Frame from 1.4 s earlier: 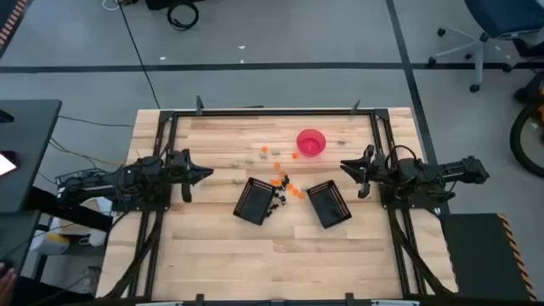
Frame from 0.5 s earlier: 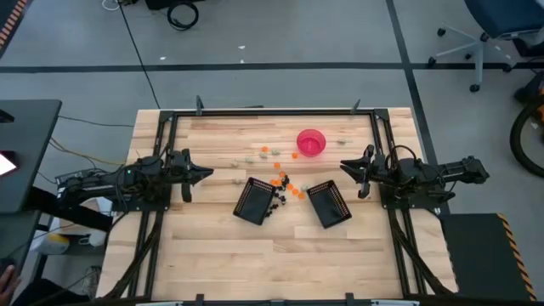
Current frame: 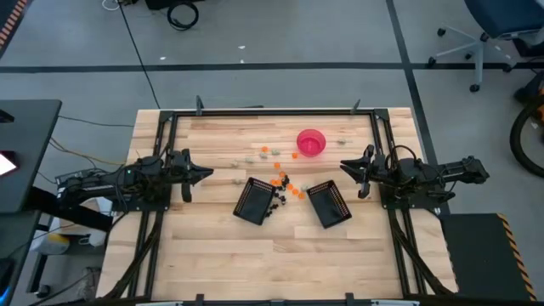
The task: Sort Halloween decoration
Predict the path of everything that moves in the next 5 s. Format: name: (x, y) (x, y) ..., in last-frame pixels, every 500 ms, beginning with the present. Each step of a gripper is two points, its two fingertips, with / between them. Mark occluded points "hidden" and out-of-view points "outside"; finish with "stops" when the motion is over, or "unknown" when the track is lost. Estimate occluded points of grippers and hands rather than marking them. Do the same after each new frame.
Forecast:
robot's left gripper: (213, 172)/(213, 172) (213, 172)/(213, 172) (213, 172)/(213, 172) (213, 172)/(213, 172) (213, 172)/(213, 172) (212, 168)/(212, 168) (211, 162)/(211, 162) (208, 151)/(208, 151) (218, 145)/(218, 145) (227, 142)/(229, 147) (225, 141)/(229, 147)
robot's right gripper: (340, 166)/(341, 162) (340, 166)/(341, 162) (340, 166)/(341, 162) (340, 166)/(341, 162) (340, 166)/(341, 162) (341, 163)/(342, 159) (354, 152)/(354, 148) (346, 144)/(347, 141) (322, 145)/(324, 141) (302, 154)/(304, 150) (287, 156)/(288, 152)

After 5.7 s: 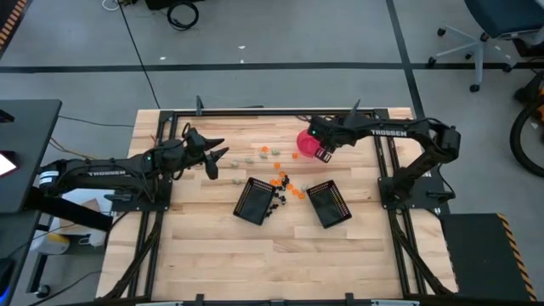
robot's right gripper: (328, 143)/(332, 136) (339, 141)/(345, 133) (340, 145)/(345, 138) (339, 146)/(343, 141) (340, 145)/(342, 142) (335, 142)/(338, 139) (315, 141)/(318, 137) (309, 148)/(311, 144) (306, 145)/(310, 139) (285, 146)/(288, 140) (272, 152)/(275, 145)

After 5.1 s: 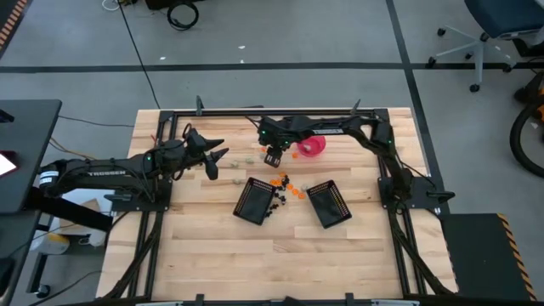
robot's right gripper: (271, 152)/(275, 145) (274, 155)/(277, 149) (276, 154)/(277, 150) (277, 153)/(278, 149) (293, 143)/(294, 139) (309, 146)/(311, 142) (309, 147)/(313, 141) (300, 170)/(304, 163) (304, 190)/(306, 182) (305, 193)/(307, 185) (305, 191)/(307, 187)

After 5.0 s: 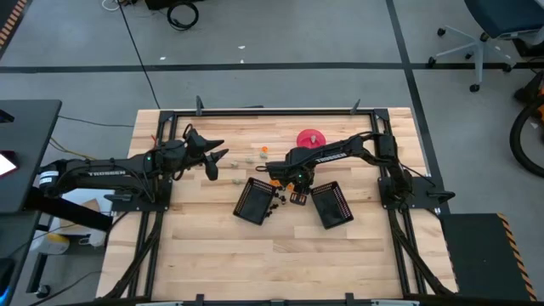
robot's right gripper: (305, 191)/(307, 187) (303, 185)/(304, 180) (301, 152)/(302, 147) (304, 145)/(308, 138) (281, 152)/(284, 144) (262, 151)/(265, 144) (260, 157)/(263, 150) (262, 160)/(265, 154) (264, 159)/(265, 156) (275, 154)/(276, 151) (301, 140)/(302, 137)

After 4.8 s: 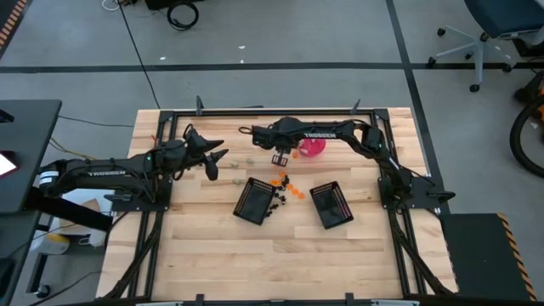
robot's left gripper: (224, 143)/(228, 149) (224, 143)/(228, 149) (224, 142)/(228, 149) (224, 143)/(228, 149) (224, 143)/(228, 150) (224, 144)/(228, 151) (225, 155)/(227, 163) (231, 160)/(234, 167) (240, 159)/(242, 167) (247, 161)/(249, 168) (248, 165)/(249, 169)
robot's right gripper: (287, 144)/(288, 140) (312, 146)/(314, 141) (291, 144)/(294, 136) (249, 158)/(251, 151) (244, 161)/(248, 153) (247, 167)/(250, 160) (248, 163)/(251, 156) (263, 162)/(265, 152) (271, 178)/(273, 169) (277, 182)/(280, 173) (283, 179)/(287, 170)

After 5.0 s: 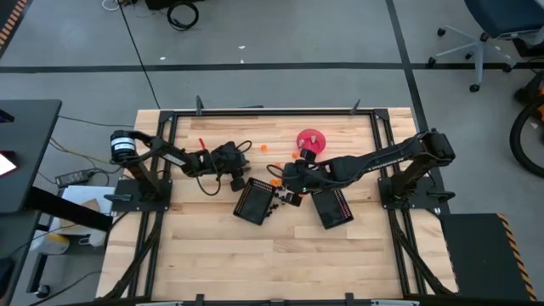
robot's left gripper: (248, 165)/(249, 169) (247, 164)/(247, 166) (248, 160)/(248, 160) (239, 158)/(241, 165) (241, 161)/(243, 169) (244, 163)/(245, 169) (245, 165)/(245, 168) (259, 152)/(259, 155) (289, 148)/(290, 151) (309, 135)/(312, 139) (306, 134)/(310, 144)
robot's right gripper: (283, 179)/(287, 170) (280, 178)/(284, 169) (280, 179)/(283, 170) (279, 178)/(282, 169) (278, 179)/(281, 170) (278, 180)/(281, 171) (280, 178)/(283, 169) (291, 177)/(293, 168) (314, 162)/(318, 154) (317, 155)/(321, 149) (318, 156)/(322, 150)

